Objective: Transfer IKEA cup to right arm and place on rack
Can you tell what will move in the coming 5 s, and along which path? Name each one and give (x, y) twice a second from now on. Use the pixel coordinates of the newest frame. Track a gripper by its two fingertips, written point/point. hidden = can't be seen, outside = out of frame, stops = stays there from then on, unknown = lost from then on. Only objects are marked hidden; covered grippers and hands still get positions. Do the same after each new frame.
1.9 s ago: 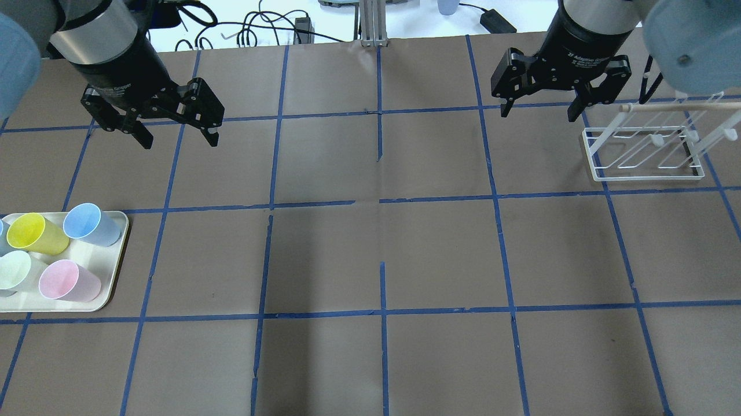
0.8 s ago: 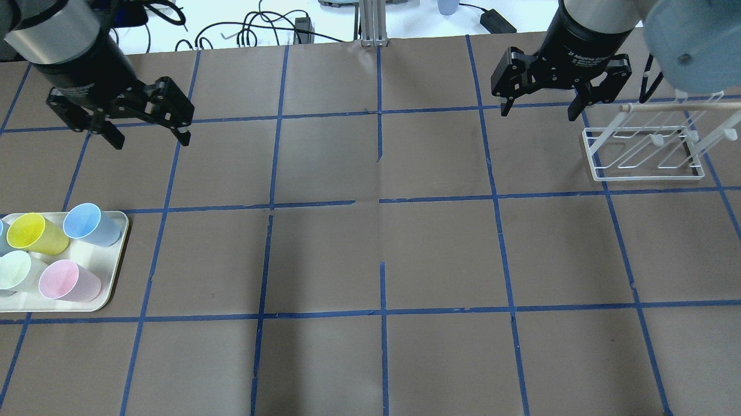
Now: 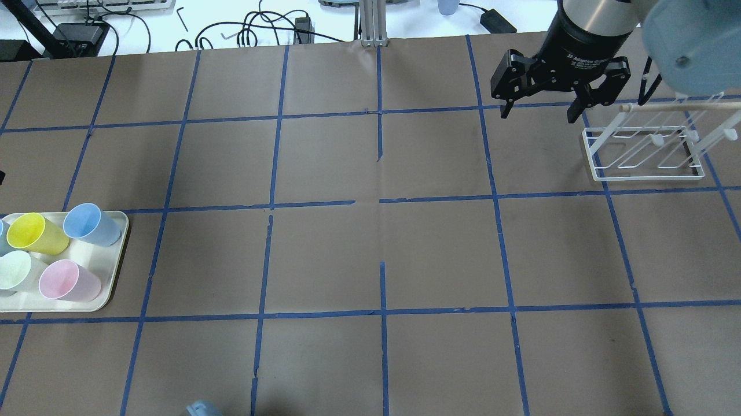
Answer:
robot's left gripper: outside outside outside outside outside outside outside outside outside outside (55, 160)/(55, 160)
robot's right gripper: (506, 113)/(567, 118) (506, 112)/(567, 117) (507, 111)/(568, 116) (506, 110)/(567, 115) (507, 109)/(568, 114) (507, 109)/(568, 114) (507, 108)/(568, 113) (508, 106)/(569, 113) (519, 99)/(582, 110) (551, 84)/(608, 110) (550, 84)/(595, 129)

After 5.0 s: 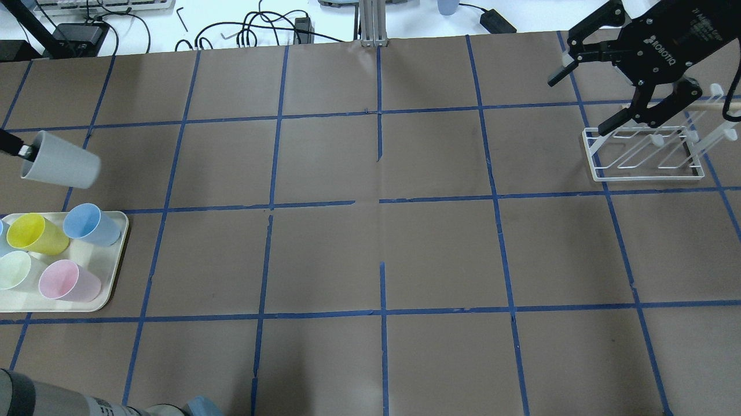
white plastic cup: (60, 162) (193, 109) (293, 63) (371, 43) (411, 52) (423, 69) (429, 76) (431, 80) (432, 80) (430, 74) (435, 68)
robot's left gripper: (50, 161)/(50, 161) (188, 119)/(188, 118) (306, 68)/(306, 67) (381, 48)/(381, 47) (403, 80)/(403, 79) (413, 91)/(413, 90) (422, 98)/(422, 97) (422, 99)/(422, 98) (422, 98)/(422, 97) (422, 97)/(421, 92) (408, 103)/(405, 76)
robot's right gripper: (551, 84)/(596, 129) (516, 74)/(549, 134) (484, 46)/(507, 117) (464, 24)/(478, 96) outside/(470, 68) outside/(456, 74) (438, 11)/(451, 87) (432, 20)/(448, 96) (433, 31)/(450, 104) (430, 40)/(442, 93) (430, 34)/(443, 88)

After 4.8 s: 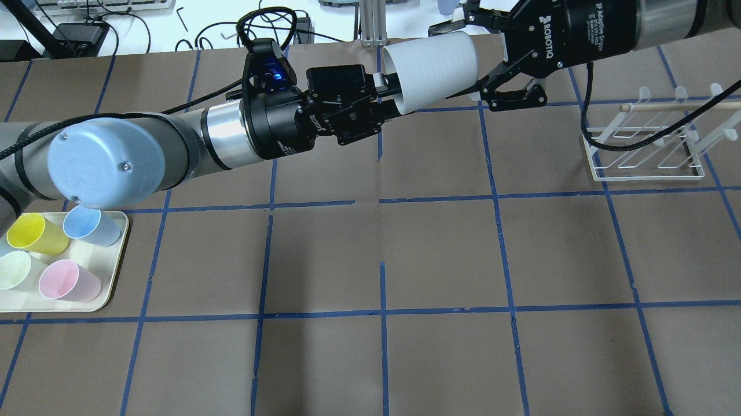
white plastic cup: (431, 72) (444, 61) (479, 84) (525, 110) (602, 125) (657, 108) (676, 112) (673, 123) (665, 130) (653, 141) (647, 150)
robot's left gripper: (416, 100)/(414, 81) (378, 111)/(374, 79) (330, 139)/(330, 104) (301, 169)/(316, 140) (244, 182)/(280, 165) (195, 164)/(245, 162) (166, 144)/(224, 148) (169, 143)/(228, 147) (167, 136)/(226, 140) (156, 135)/(215, 134) (142, 141)/(202, 139)
robot's right gripper: (430, 36)/(443, 89) (441, 27)/(453, 81) (470, 45)/(486, 89) (513, 86)/(541, 111) (587, 107)/(625, 116) (644, 90)/(686, 91) (663, 96)/(703, 97) (659, 106)/(698, 107) (650, 113)/(688, 113) (645, 114)/(683, 115) (645, 102)/(700, 102)

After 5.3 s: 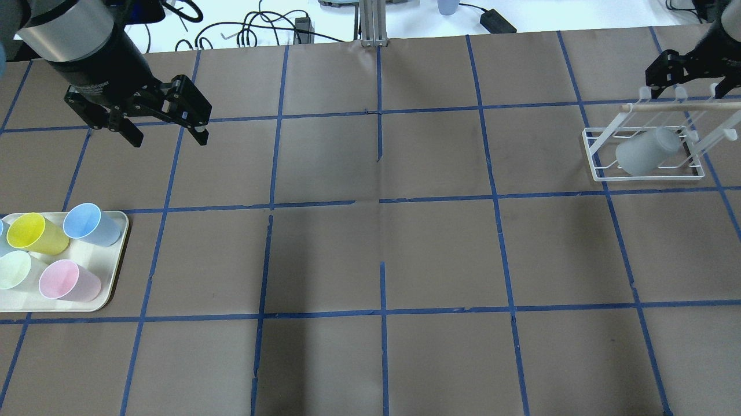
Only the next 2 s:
robot's right gripper: (656, 93)/(714, 93) (678, 87)/outside (675, 104)/outside (579, 96)/(645, 93) (512, 81)/(575, 84)

